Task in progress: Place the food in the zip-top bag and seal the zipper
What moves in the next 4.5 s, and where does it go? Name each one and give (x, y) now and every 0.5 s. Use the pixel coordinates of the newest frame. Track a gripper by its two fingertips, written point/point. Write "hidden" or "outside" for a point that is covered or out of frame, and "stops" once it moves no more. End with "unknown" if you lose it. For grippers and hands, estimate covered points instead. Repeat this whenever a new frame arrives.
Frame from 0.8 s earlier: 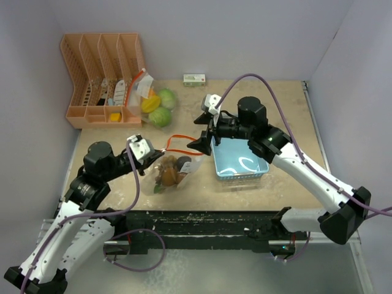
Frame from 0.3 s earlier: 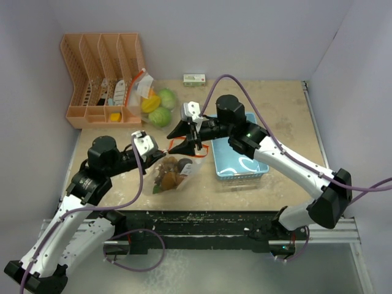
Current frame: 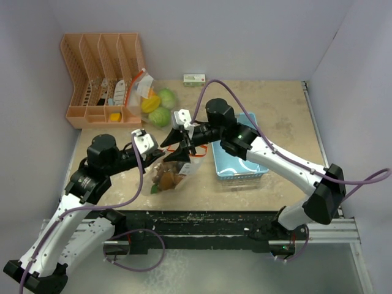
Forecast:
zip-top bag of brown food: (176, 168) (176, 168) (175, 168) (175, 168) (174, 166) (170, 159) (159, 148) (163, 143) (168, 138) (171, 137)
robot's left gripper: (165, 152)/(165, 152) (164, 152)/(164, 152) (163, 153)/(163, 153) (163, 153)/(163, 153) (161, 150)/(161, 150) (149, 138)/(149, 138) (128, 127)/(128, 127) (121, 126)/(121, 126) (123, 122)/(148, 130) (131, 128)/(154, 137)
robot's right gripper: (163, 159)/(161, 146) (162, 154)/(161, 147) (162, 152)/(161, 146) (161, 152)/(161, 150) (166, 149)/(166, 147) (181, 142)/(181, 141) (187, 141)/(188, 139) (196, 143)/(197, 142) (195, 140)/(209, 126) (201, 124)/(220, 115)

